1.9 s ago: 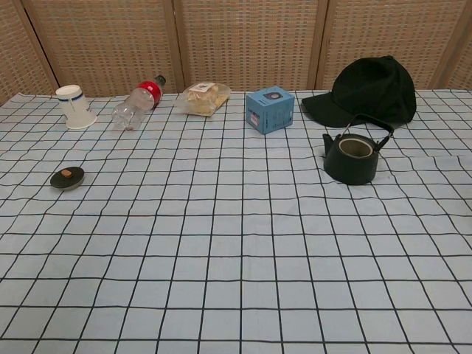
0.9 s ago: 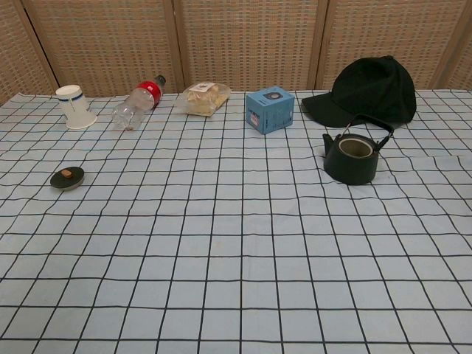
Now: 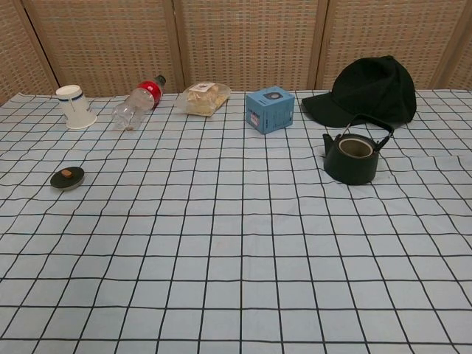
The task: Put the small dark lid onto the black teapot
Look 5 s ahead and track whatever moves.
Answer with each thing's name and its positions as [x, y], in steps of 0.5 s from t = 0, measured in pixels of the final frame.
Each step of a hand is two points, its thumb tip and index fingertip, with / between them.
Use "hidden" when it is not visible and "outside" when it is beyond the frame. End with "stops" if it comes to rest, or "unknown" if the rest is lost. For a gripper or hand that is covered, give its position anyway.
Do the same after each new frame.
small dark teapot lid: [67, 178] [67, 178] [67, 178] [68, 178] [66, 181] [86, 161] [160, 145] [229, 150] [254, 168] stops
left robot hand: outside [10, 178]/[41, 135] [46, 190]/[70, 158] [54, 192]/[77, 163] [58, 193]/[77, 167] [78, 174]/[97, 149] [152, 157]/[170, 133] [217, 161]/[237, 135] [232, 170]/[257, 126] [195, 149]/[226, 88] outside

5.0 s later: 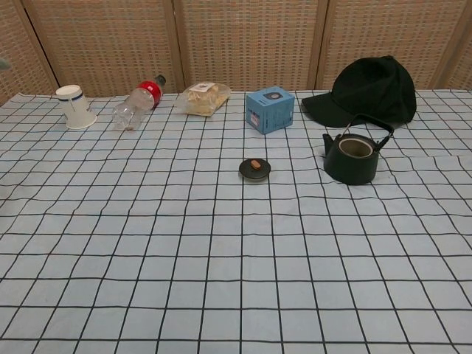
small dark teapot lid: [254, 170] [254, 170] [254, 170] [254, 170] [254, 170] [254, 170] [254, 170] [254, 170] [254, 170] [254, 170] [264, 147]
right robot hand: outside outside [359, 139]/[327, 77] [325, 155]/[302, 107] [294, 172]/[275, 134] [277, 178]/[259, 144] [267, 181]/[250, 150] [260, 183]/[244, 155] [259, 184]/[243, 156] [257, 184]/[244, 158] [267, 161]/[253, 134]

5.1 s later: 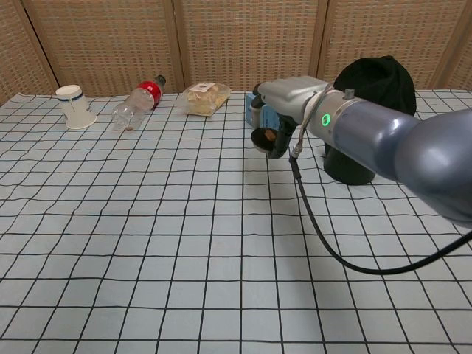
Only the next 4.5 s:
small dark teapot lid: [267, 141] [338, 130] [353, 138] [356, 144] stops
right robot hand: [269, 156]/[255, 128] [340, 145]/[327, 116] [355, 151]/[342, 124] [361, 154]/[345, 126] [364, 150]/[343, 109] [375, 147]/[356, 116] [374, 164]/[349, 134] [385, 175]/[353, 127] [413, 170]/[382, 93] outside

